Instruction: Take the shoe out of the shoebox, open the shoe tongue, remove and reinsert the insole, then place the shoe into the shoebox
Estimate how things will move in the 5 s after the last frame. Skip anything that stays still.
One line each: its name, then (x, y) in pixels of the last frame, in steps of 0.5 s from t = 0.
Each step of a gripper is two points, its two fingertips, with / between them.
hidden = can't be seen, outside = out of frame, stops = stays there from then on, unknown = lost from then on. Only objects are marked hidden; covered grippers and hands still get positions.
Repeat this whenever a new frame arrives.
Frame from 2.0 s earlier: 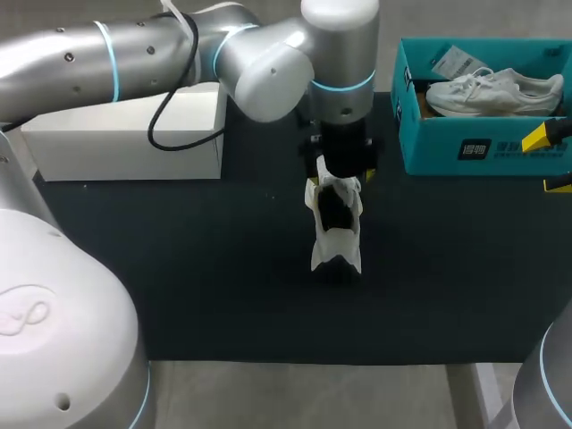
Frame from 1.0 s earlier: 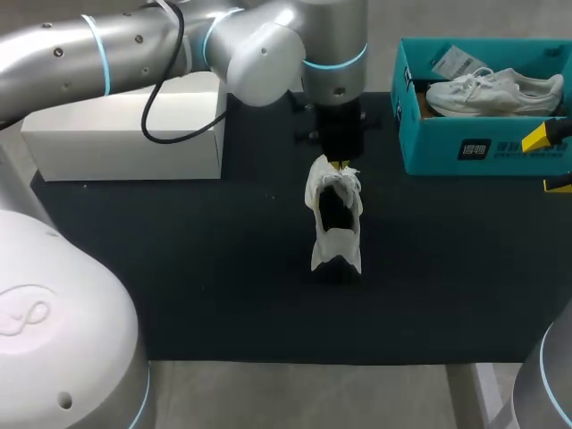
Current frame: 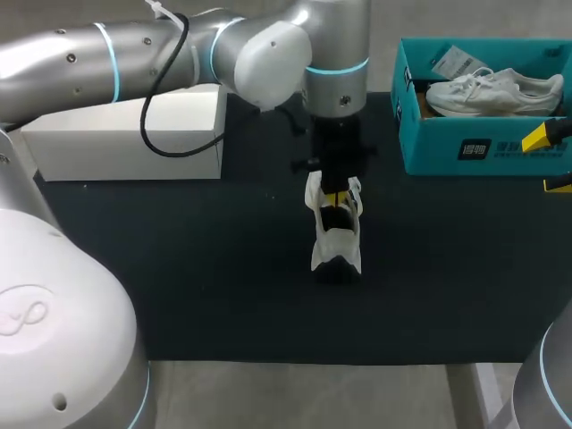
robot's left gripper: (336, 204)/(336, 204) (333, 203)/(333, 203) (331, 207)/(331, 207) (345, 215)/(345, 215) (330, 216)/(333, 238) (319, 222)/(342, 252) (328, 216)/(342, 251) (331, 218)/(336, 253) (345, 226)/(343, 260) (339, 236)/(338, 263) (336, 243)/(335, 263)

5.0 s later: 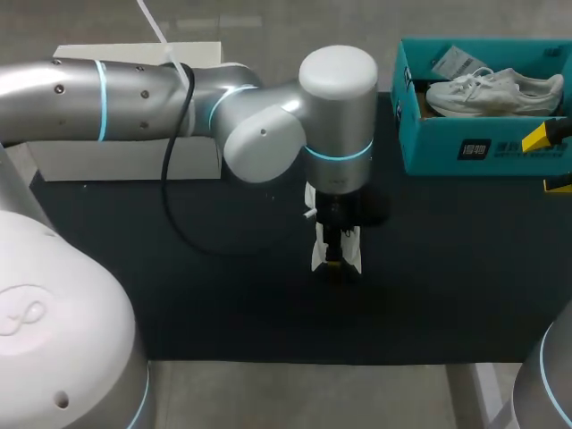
white sneaker with black logo: (335, 219) (335, 219) (334, 218) (330, 215) (327, 211) (327, 201) (323, 185) (327, 148) (328, 132) (317, 114) (254, 70)
robot's left gripper: (336, 243)/(335, 263) (337, 243)/(335, 268) (341, 244)/(339, 271) (340, 259)/(339, 264) (336, 255)/(336, 259) (337, 251)/(337, 255) (335, 232)/(336, 236) (327, 183)/(326, 187) (329, 167)/(328, 170) (315, 148)/(314, 151) (250, 104)/(249, 107)

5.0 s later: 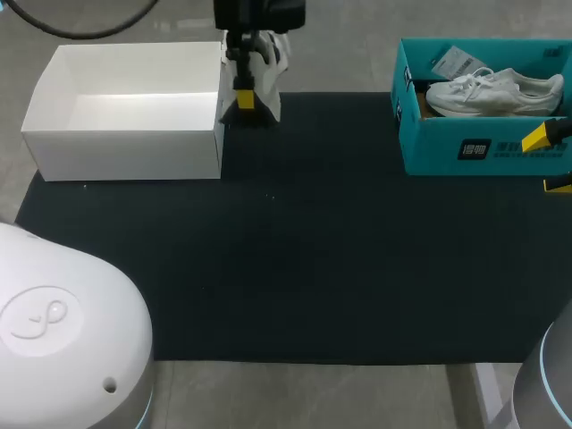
white sneaker with black logo: (254, 70) (189, 42) (136, 25) (107, 21) (102, 19) (83, 21) (71, 29) (80, 39) (91, 48) (89, 46) (86, 46)
robot's left gripper: (250, 104)/(249, 107) (178, 75)/(176, 78) (116, 55)/(113, 58) (85, 51)/(82, 53) (84, 48)/(82, 50) (56, 53)/(53, 55) (32, 55)/(29, 57) (17, 50)/(11, 51) (20, 46)/(13, 45) (4, 38)/outside (3, 40)/outside

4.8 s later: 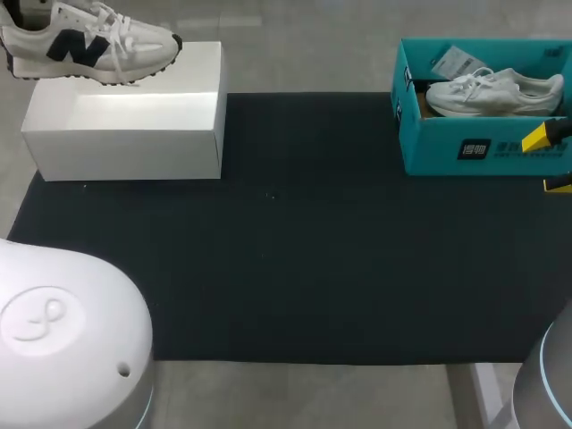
white sneaker with black logo: (88, 45) (85, 46) (88, 39) (97, 66) (102, 96) (110, 105) (114, 107) (118, 112) (125, 125) (130, 136) (129, 139)
robot's left gripper: (6, 38)/outside (4, 41)/outside (14, 40)/(8, 39) (28, 62)/(22, 61) (36, 92)/(31, 91) (42, 100)/(36, 99) (43, 92)/(38, 91) (54, 108)/(49, 107) (63, 125)/(58, 124) (66, 138)/(60, 137) (77, 137)/(52, 130)

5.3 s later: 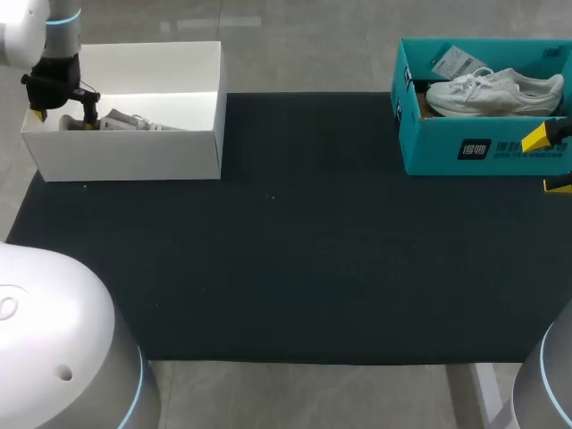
robot's left gripper: (86, 130)/(47, 121) (87, 97)/(43, 92) (73, 51)/(26, 53) (67, 9)/(17, 11) stops
robot's right gripper: (522, 150)/(542, 185) (522, 150)/(542, 185) (522, 150)/(542, 185) (522, 150)/(542, 185) (523, 150)/(544, 184) (527, 119)/(556, 142) (535, 83)/(563, 107) (537, 75)/(567, 96) (542, 72)/outside (545, 66)/outside (546, 69)/outside

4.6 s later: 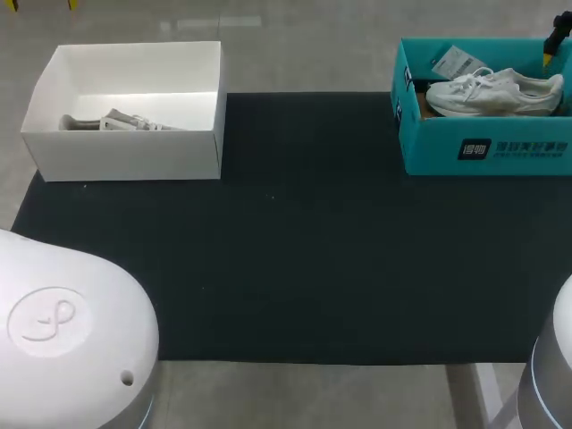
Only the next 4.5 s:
plain white sneaker: (495, 96) (495, 96) (495, 96) (495, 96) (495, 96) (495, 96) (493, 96) (493, 99) (495, 92) (502, 72)
robot's right gripper: (545, 64)/outside (546, 69)/outside (542, 77)/outside (535, 87)/outside (533, 92)/(570, 101) (531, 97)/(568, 106) (531, 100)/(561, 105) (541, 104)/(557, 106) (547, 101)/(552, 102) (557, 79)/(562, 79)

